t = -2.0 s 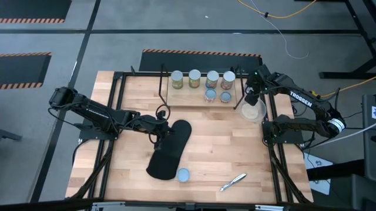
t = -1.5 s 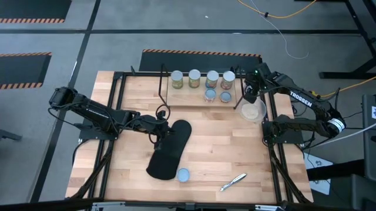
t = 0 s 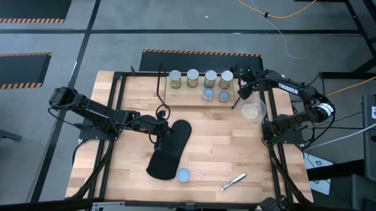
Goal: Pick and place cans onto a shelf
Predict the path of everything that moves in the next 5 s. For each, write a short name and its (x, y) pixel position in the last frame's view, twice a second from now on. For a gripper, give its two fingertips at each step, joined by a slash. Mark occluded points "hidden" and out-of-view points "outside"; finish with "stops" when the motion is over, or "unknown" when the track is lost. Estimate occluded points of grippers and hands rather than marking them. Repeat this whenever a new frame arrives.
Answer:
robot's right gripper: (245, 90)/(250, 86) (244, 92)/(249, 88) (246, 92)/(249, 90) (249, 90)/(249, 90) (253, 80)/(254, 80) (256, 65)/(256, 65) (228, 76)/(228, 75) (205, 91)/(205, 90) (193, 98)/(193, 98) stops

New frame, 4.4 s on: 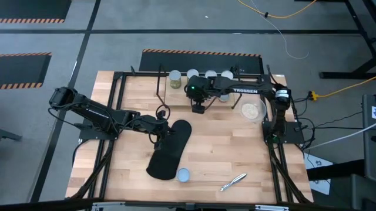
robot's left gripper: (176, 132)/(176, 134) (176, 132)/(176, 134) (176, 132)/(176, 134) (176, 132)/(176, 134) (176, 132)/(176, 134) (177, 132)/(177, 134) (181, 136)/(181, 137) (183, 132)/(183, 133) (185, 128)/(184, 134) (193, 142)/(193, 148) (183, 159)/(185, 164)
robot's right gripper: (194, 98)/(194, 97) (194, 98)/(194, 97) (194, 97)/(194, 96) (193, 97)/(194, 95) (194, 97)/(194, 95) (203, 102)/(203, 100) (220, 118)/(220, 116) (223, 120)/(223, 118) stops

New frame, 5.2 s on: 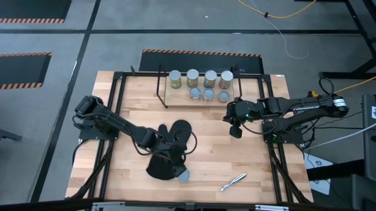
can with green and white label: (183, 175) (183, 175) (183, 175) (183, 175) (184, 175) (184, 172) (186, 151) (187, 120) (178, 97) stops
robot's left gripper: (182, 161)/(184, 166) (182, 162)/(184, 167) (181, 163)/(184, 168) (182, 162)/(184, 167) (181, 166)/(183, 170) (184, 165)/(184, 165) (187, 152)/(187, 152) (189, 114)/(189, 114) (179, 89)/(179, 89) stops

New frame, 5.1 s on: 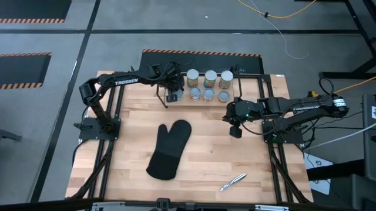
robot's left gripper: (179, 89)/(179, 89) (179, 88)/(179, 89) (177, 85)/(177, 87) (179, 87)/(179, 89) (180, 88)/(180, 90) (158, 107)/(158, 109) (154, 116)/(154, 118) (147, 115)/(147, 117) (148, 119)/(148, 121) stops

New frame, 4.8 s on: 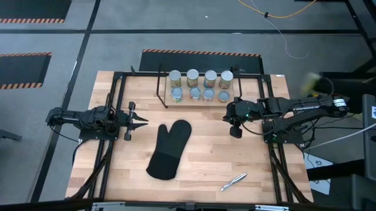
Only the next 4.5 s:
robot's right gripper: (223, 120)/(223, 118) (223, 120)/(223, 118) (229, 119)/(229, 117) (242, 116)/(242, 114) (246, 119)/(246, 117) (244, 119)/(244, 117) (238, 116)/(238, 114) (236, 114)/(236, 112) (235, 118)/(235, 116) (235, 118)/(235, 116)

